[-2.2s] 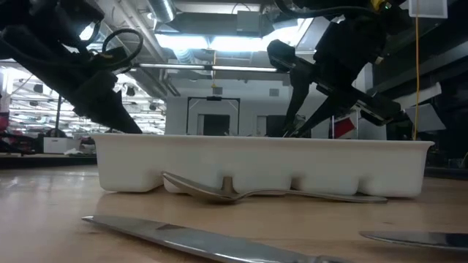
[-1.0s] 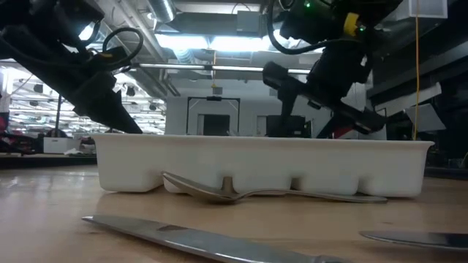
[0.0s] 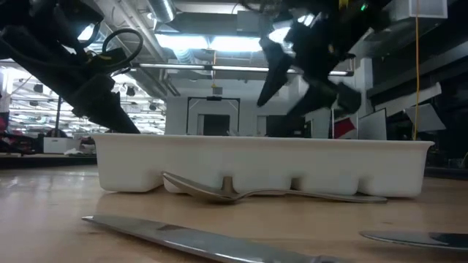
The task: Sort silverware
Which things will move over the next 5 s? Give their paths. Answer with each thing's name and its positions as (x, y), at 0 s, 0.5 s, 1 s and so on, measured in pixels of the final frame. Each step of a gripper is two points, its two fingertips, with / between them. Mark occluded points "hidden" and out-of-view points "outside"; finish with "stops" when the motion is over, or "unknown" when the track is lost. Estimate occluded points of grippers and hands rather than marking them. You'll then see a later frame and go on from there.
metal spoon: hidden hidden hidden hidden hidden hidden hidden hidden (10, 123) (140, 70) (276, 34)
robot's left gripper: (141, 134)/(141, 134) (143, 133)/(143, 133) (159, 116)/(159, 115) outside outside outside outside outside outside outside (264, 54)/(263, 56)
robot's right gripper: (281, 126)/(259, 108) (293, 10)/(288, 26) outside outside outside outside outside outside outside (366, 7)/(364, 17) (359, 25)/(357, 35)

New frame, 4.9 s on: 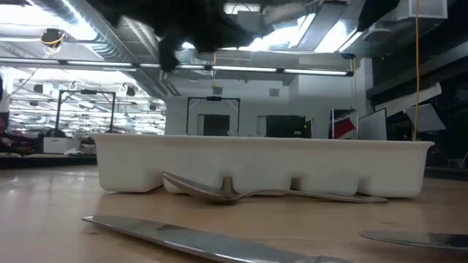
metal spoon: (269, 18) (301, 99) (304, 123) hidden hidden hidden hidden hidden hidden hidden hidden
metal table knife: (428, 240) (428, 240) (428, 240) (428, 240) (428, 240) (428, 240) (428, 240) (428, 240) (428, 240) (428, 240) (424, 231)
robot's left gripper: (252, 39)/(251, 40) (289, 99)/(288, 101) (284, 126)/(281, 130) (297, 119)/(290, 130) (297, 44)/(294, 51) (225, 60)/(222, 55) (192, 46)/(183, 38) (181, 48)/(170, 39) (179, 52)/(168, 44) (179, 52)/(168, 44) (182, 55)/(172, 46)
robot's right gripper: (361, 21)/(359, 30) (344, 34)/(346, 50) (333, 48)/(336, 64) (334, 57)/(335, 73) (327, 44)/(329, 66) outside/(380, 22) outside outside outside outside outside

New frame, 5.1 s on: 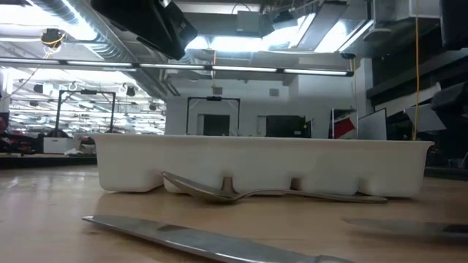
metal table knife: (423, 229) (418, 211) (419, 210) (420, 209) (414, 171) (384, 87) (307, 83) (257, 90) (217, 94) (210, 126) hidden
robot's left gripper: (182, 55)/(172, 47) (185, 57)/(175, 49) (184, 57)/(176, 49) (184, 57)/(177, 47) (186, 52)/(178, 43) (188, 8)/outside (157, 7)/outside (142, 3)/outside (155, 18)/(155, 8) (159, 21)/(160, 12) (159, 21)/(160, 13)
robot's right gripper: outside outside outside outside outside outside (293, 77)/(289, 77) (241, 95)/(237, 92) (218, 90)/(213, 86) (212, 138)/(206, 134) (214, 144)/(200, 134)

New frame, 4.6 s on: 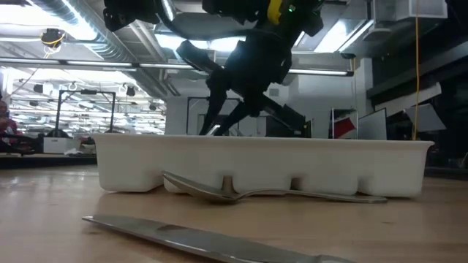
white cutlery tray: (261, 165) (261, 165) (261, 165) (261, 165) (261, 165) (261, 165) (251, 164) (242, 162) stops
metal spoon: (272, 192) (272, 192) (272, 192) (272, 192) (272, 192) (272, 192) (272, 192) (272, 192) (272, 192) (275, 193) (284, 181)
robot's left gripper: (159, 21)/(160, 13) (159, 21)/(160, 13) (151, 13)/(149, 2) outside outside outside outside outside stops
robot's right gripper: (210, 142)/(205, 138) (216, 144)/(199, 133) (231, 110)/(222, 102) (271, 32)/(264, 43) outside/(296, 10) (308, 127)/(298, 134) (281, 163)/(280, 163) (272, 169)/(273, 166) (281, 164)/(276, 163) (285, 210)/(279, 204) (293, 215)/(292, 214)

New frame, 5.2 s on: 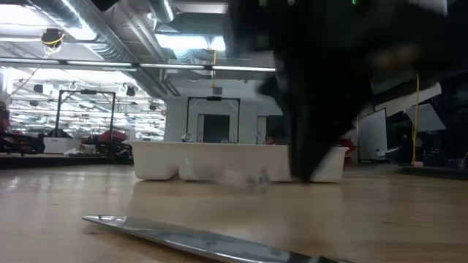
metal spoon: (288, 174) (276, 125) (267, 109) (261, 115) (254, 120) (259, 135) hidden (258, 148) stops
robot's left gripper: outside outside outside (156, 8)/(152, 1) (163, 18)/(160, 13) (169, 27)/(165, 24) (174, 35)/(172, 33) (174, 35)/(172, 32) (171, 35)/(169, 31) (161, 55)/(160, 48) (168, 126)/(168, 125)
robot's right gripper: (303, 184)/(300, 182) (280, 98)/(278, 97) (276, 108)/(275, 108) (278, 98)/(277, 98) (260, 108)/(258, 108) (263, 129)/(261, 129) (266, 147)/(265, 146) (266, 147)/(255, 145) (252, 120)/(251, 122) (291, 111)/(295, 113) (337, 152)/(336, 149)

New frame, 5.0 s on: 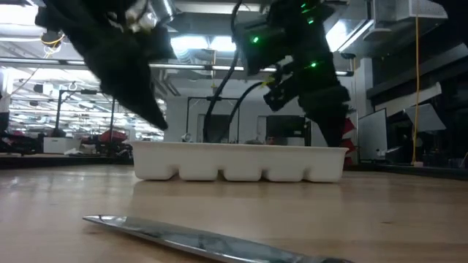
white cutlery tray: (238, 161) (252, 164) (264, 167) stops
metal spoon: (258, 148) (270, 146) (280, 144) (286, 142) (286, 142) (286, 142) (286, 142) hidden hidden hidden hidden
metal table knife: (230, 247) (230, 247) (230, 247) (230, 247) (230, 247) (230, 247) (230, 247) (230, 247) (230, 247) (235, 246) (250, 243)
robot's left gripper: (168, 126)/(168, 125) (155, 155)/(152, 153) (127, 143)/(122, 136) (155, 105)/(150, 93) outside outside outside (431, 126)/(461, 107) (423, 177)/(447, 176) (406, 191)/(417, 199) outside
robot's right gripper: (337, 152)/(336, 149) (370, 162)/(364, 159) (433, 172)/(415, 171) (385, 131)/(378, 130) (375, 79)/(374, 83) outside/(359, 20) outside outside outside outside outside

